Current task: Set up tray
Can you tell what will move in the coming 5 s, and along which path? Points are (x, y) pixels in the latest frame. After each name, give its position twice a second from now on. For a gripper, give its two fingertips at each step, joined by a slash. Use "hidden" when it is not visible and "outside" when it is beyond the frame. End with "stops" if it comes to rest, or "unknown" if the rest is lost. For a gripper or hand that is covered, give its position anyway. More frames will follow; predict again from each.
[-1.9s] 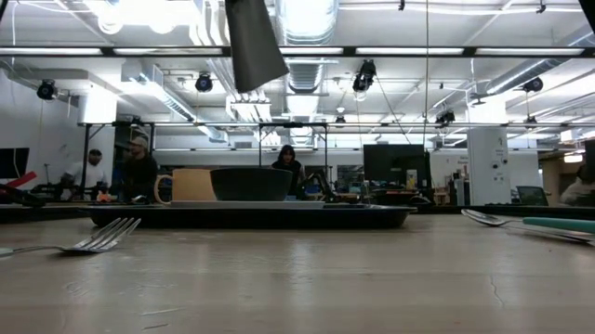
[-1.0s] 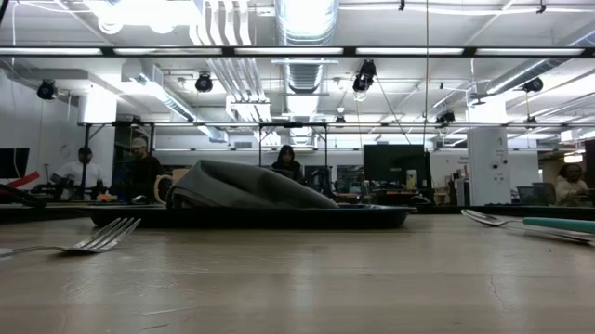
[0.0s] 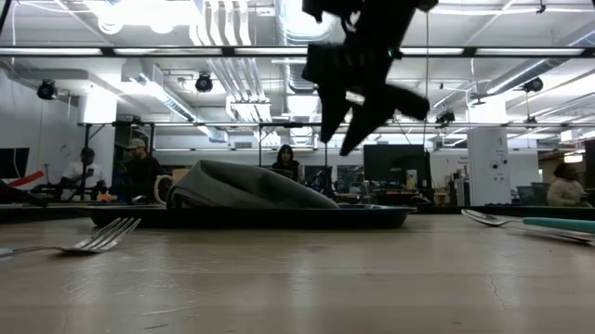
robot's right gripper: (341, 155)/(324, 145) (362, 174)/(342, 162) (328, 171)/(317, 154) (345, 194)/(328, 175) (339, 201)/(325, 181) (334, 208)/(318, 187) (348, 202)/(329, 187) (345, 210)/(325, 196) (331, 208)/(313, 193) (320, 202)/(309, 191) (316, 195)/(316, 195)

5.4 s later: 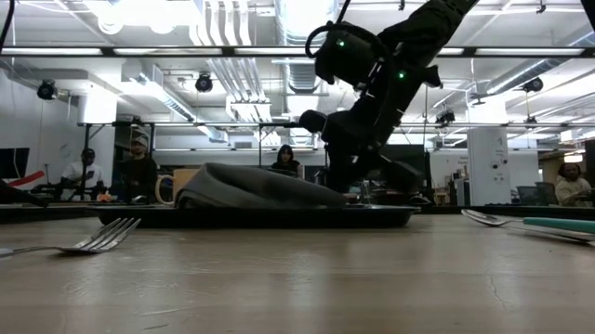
gray cloth napkin: (257, 188) (257, 189) (256, 189) (254, 189) (251, 189) (252, 189) (260, 187) (320, 148) (348, 164) (376, 179) (383, 189)
robot's right gripper: (327, 200)/(327, 199) (336, 197)/(325, 188) (349, 204)/(336, 195) (339, 206)/(327, 194) (326, 208)/(316, 194) (320, 205)/(315, 198) (319, 186)/(319, 186) (334, 81)/(334, 81) (401, 49)/(401, 49) (397, 97)/(397, 97) (333, 151)/(333, 151)

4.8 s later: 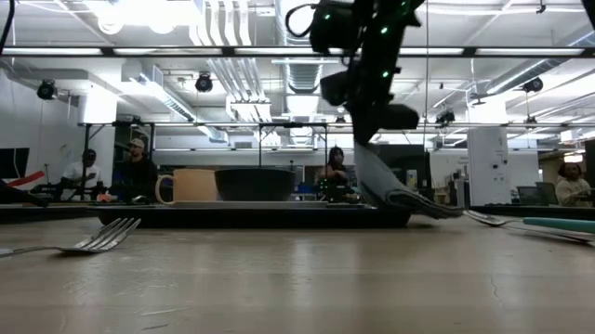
gray cloth napkin: (392, 188) (368, 190) (344, 192) (341, 193) (339, 194) (340, 194) (344, 195) (350, 194) (351, 194) (354, 197) (357, 201)
robot's right gripper: (358, 148)/(358, 148) (321, 166)/(321, 166) (319, 159)/(318, 157) (329, 159)/(326, 152) (335, 183)/(332, 180) (328, 197)/(327, 194) (329, 216)/(327, 214) (352, 215)/(352, 214) (355, 200)/(354, 199) (331, 178)/(331, 177) (336, 210)/(336, 209)

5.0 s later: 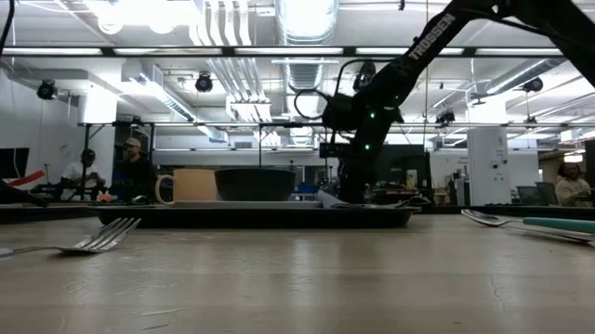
robot's right gripper: (336, 210)/(336, 209) (347, 209)/(347, 208) (338, 199)/(337, 198) (327, 197)/(327, 196) (330, 205)/(330, 205) (320, 209)/(320, 208) (331, 217)/(331, 216) (322, 194)/(322, 193) (325, 203)/(325, 202) (323, 208)/(323, 208) (346, 197)/(347, 198)

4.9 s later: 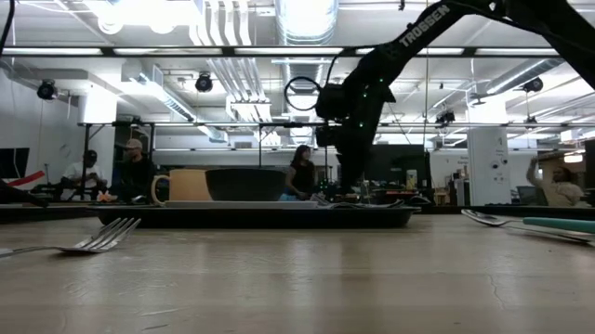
fork with teal handle: (46, 246) (46, 246) (46, 246) (46, 246) (46, 246) (46, 246) (46, 246) (46, 246) (61, 246) (86, 247) (111, 172)
robot's left gripper: outside outside (96, 35)/(99, 15) outside outside outside outside outside outside outside (21, 194)/(24, 194)
robot's right gripper: (337, 194)/(338, 195) (351, 161)/(351, 161) (392, 83)/(390, 86) (468, 11)/(447, 33) outside outside outside outside outside outside outside

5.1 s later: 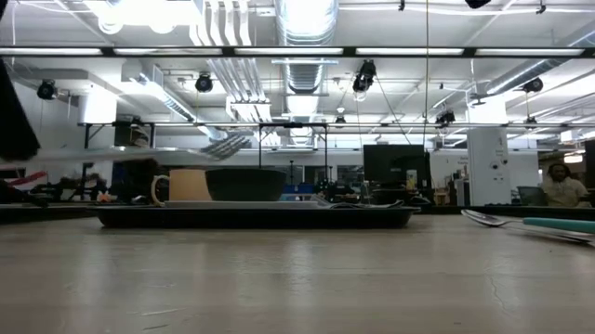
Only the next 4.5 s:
fork with teal handle: (116, 153) (182, 67) (238, 12) (262, 9) (263, 16) (270, 17) (309, 76) (324, 122) (332, 160) (341, 187)
robot's left gripper: (50, 147)/(54, 146) (144, 96)/(147, 95) (231, 1)/outside outside (247, 24)/(250, 24) (251, 26)/(254, 26) (238, 11)/(248, 11) outside outside/(219, 1) (208, 0)/(218, 4)
robot's right gripper: outside outside outside/(345, 18) outside/(328, 5) outside outside (311, 31)/(311, 32) (335, 112)/(335, 112) (326, 152)/(326, 152) (326, 175)/(326, 175)

